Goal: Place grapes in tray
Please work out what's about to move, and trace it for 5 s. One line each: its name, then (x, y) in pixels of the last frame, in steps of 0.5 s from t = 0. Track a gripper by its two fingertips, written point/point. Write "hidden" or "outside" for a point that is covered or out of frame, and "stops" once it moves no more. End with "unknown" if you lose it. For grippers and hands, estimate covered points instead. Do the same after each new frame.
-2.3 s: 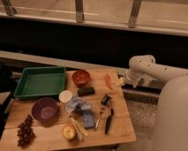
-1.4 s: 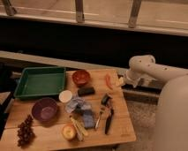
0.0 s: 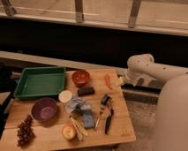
robot's right gripper: (118, 85)/(135, 84) (104, 84)/(119, 79) (86, 91)/(101, 80) (74, 97)/(88, 84) (74, 97)/(87, 83) (57, 104)/(69, 86) (35, 111)/(44, 90) (25, 122)/(30, 99) (25, 122)/(29, 100) (22, 127)/(26, 105) (22, 131)/(26, 111)

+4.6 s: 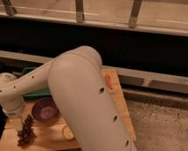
bunch of dark red grapes: (26, 132) (26, 132) (26, 132) (26, 132) (26, 132) (26, 132) (26, 132) (28, 132) (28, 129) (29, 126) (29, 126)
robot's right gripper: (23, 128)/(26, 106) (22, 132)/(26, 112) (20, 134)/(25, 113) (18, 130)/(29, 108) (20, 131)/(30, 110) (17, 134)/(28, 113) (18, 137)/(29, 117) (22, 138)/(33, 119) (26, 133)/(31, 124) (28, 128)/(29, 127) (28, 128)/(29, 127)

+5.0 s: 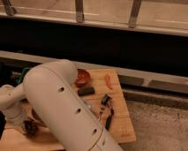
bunch of dark red grapes: (29, 126) (29, 126) (28, 124) (27, 122) (28, 112) (38, 98) (45, 87) (48, 82) (47, 78) (46, 76) (45, 77)
robot's right gripper: (28, 128)/(29, 127) (28, 128)/(29, 127) (28, 125)/(29, 124) (28, 125)/(29, 123) (29, 112)/(30, 111) (38, 97)/(39, 96) (49, 85)/(50, 85) (53, 82)/(53, 81) (51, 77)/(52, 76) (50, 74)/(51, 73) (46, 78)/(49, 76)

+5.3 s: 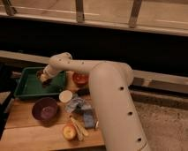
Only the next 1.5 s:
robot's right gripper: (45, 78)/(49, 76) (45, 79)/(49, 76) (42, 80)/(51, 74) (40, 82)/(53, 72)

